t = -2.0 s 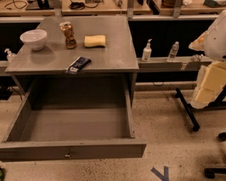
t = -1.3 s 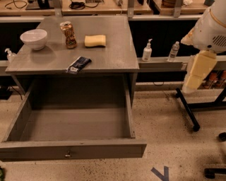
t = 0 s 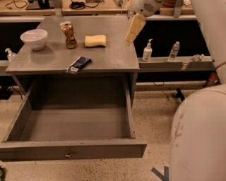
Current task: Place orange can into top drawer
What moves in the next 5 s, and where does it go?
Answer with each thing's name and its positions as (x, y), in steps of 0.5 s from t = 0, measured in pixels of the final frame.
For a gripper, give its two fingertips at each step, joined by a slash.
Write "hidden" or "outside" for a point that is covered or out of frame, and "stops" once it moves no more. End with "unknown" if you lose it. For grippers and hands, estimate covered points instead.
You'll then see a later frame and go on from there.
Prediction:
robot gripper: (127, 43)/(125, 6) (124, 42)/(122, 4) (113, 35)/(117, 3) (99, 26)/(109, 2) (81, 27)/(94, 5) (69, 35)/(83, 11) (64, 37)/(78, 14) (60, 36)/(75, 14) (57, 38)/(71, 16) (57, 37)/(69, 18) (60, 27)/(69, 18)

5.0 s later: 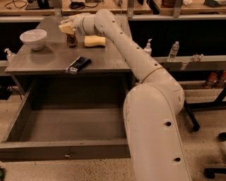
dented orange can: (70, 33) (72, 31) (78, 29) (84, 31) (84, 35) (81, 36) (76, 38) (79, 49) (82, 57) (85, 61) (86, 66)
robot gripper: (60, 27)/(69, 18) (62, 25)/(70, 15) (69, 23)/(76, 12) (76, 25)/(82, 14) (76, 29)/(82, 18) (74, 30)/(80, 18) (70, 32)/(77, 21) (74, 45)/(81, 32) (80, 55)/(86, 41) (85, 61)/(90, 46) (87, 65)/(90, 49)

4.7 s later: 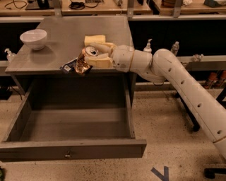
dented orange can: (86, 60) (86, 68) (88, 76) (93, 85) (102, 98) (101, 106) (99, 109) (98, 111) (97, 112) (98, 114) (98, 115)
robot gripper: (87, 61)/(91, 45) (87, 68)/(90, 51) (88, 75)/(91, 59) (92, 84)/(95, 69) (100, 99)/(103, 83) (99, 106)/(101, 91) (96, 110)/(98, 95) (94, 113)/(97, 97) (93, 113)/(96, 96) (92, 113)/(97, 94) (93, 118)/(100, 89)

